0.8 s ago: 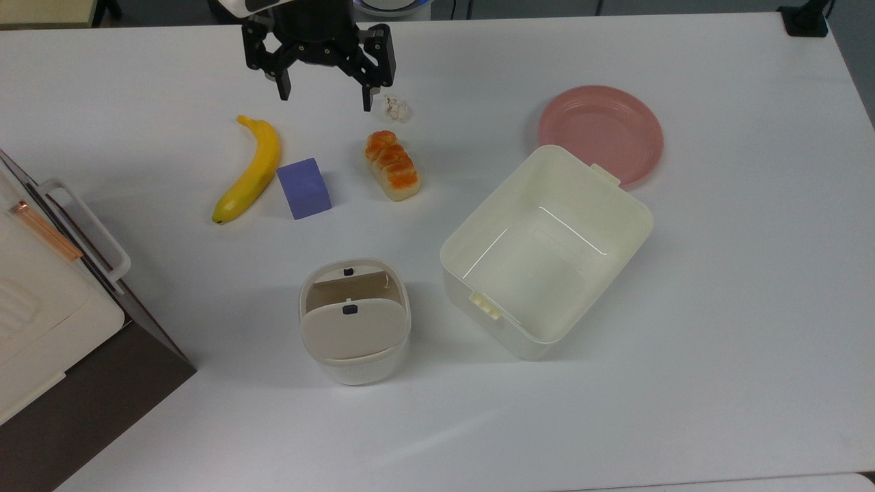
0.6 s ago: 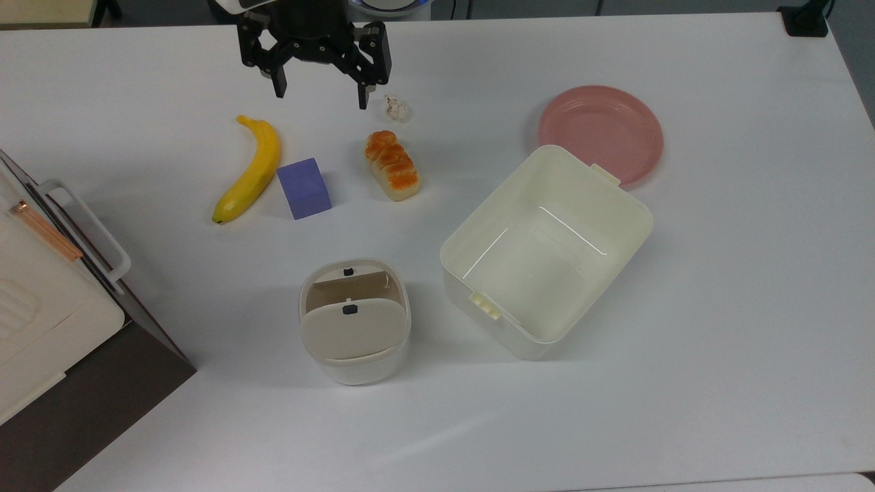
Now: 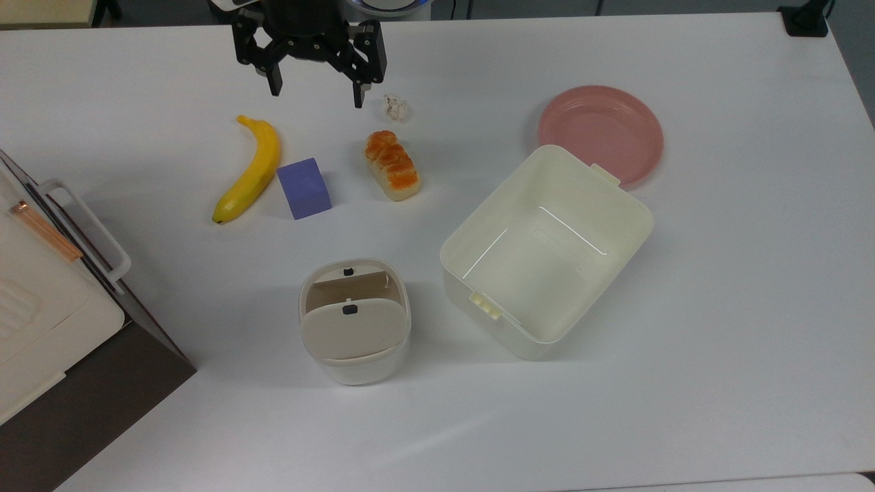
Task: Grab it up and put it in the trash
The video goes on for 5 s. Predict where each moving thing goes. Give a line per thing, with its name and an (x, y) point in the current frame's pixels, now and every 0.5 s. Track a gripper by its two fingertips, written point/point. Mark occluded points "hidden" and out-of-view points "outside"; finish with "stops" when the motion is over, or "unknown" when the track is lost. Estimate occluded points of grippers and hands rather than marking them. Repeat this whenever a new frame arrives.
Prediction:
gripper: (281, 90)/(356, 101) (283, 91)/(357, 101) (303, 98)/(373, 107) (344, 112)/(407, 112) (348, 115)/(410, 111) (362, 118)/(421, 110) (391, 104)/(440, 90) (400, 109)/(431, 98) (412, 108)/(412, 108) (389, 99)/(417, 88) (385, 98)/(433, 76)

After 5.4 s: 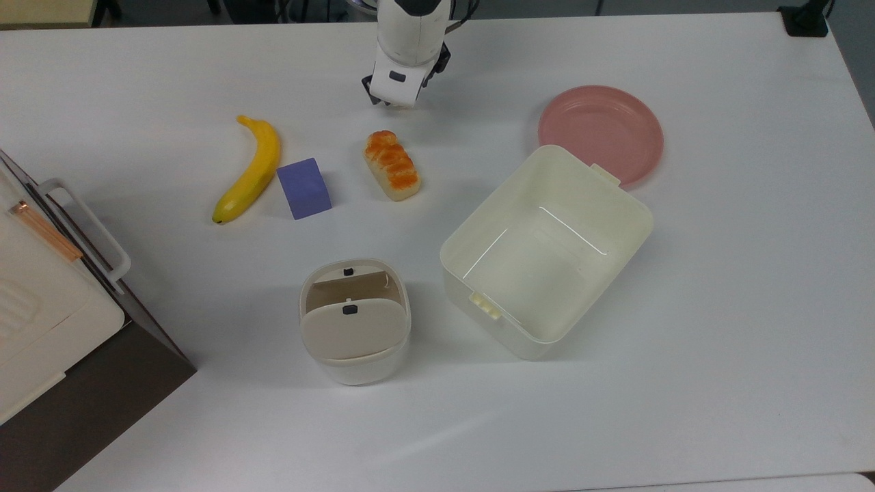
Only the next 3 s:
crumpled white paper ball: (402, 101) (404, 103) (390, 129) (351, 230) hidden hidden hidden
gripper: (391, 96)/(425, 79) (403, 96)/(413, 92) (388, 117)/(401, 112) (352, 234)/(366, 234) (304, 253)/(353, 260) (295, 210)/(369, 223) (333, 75)/(405, 81)

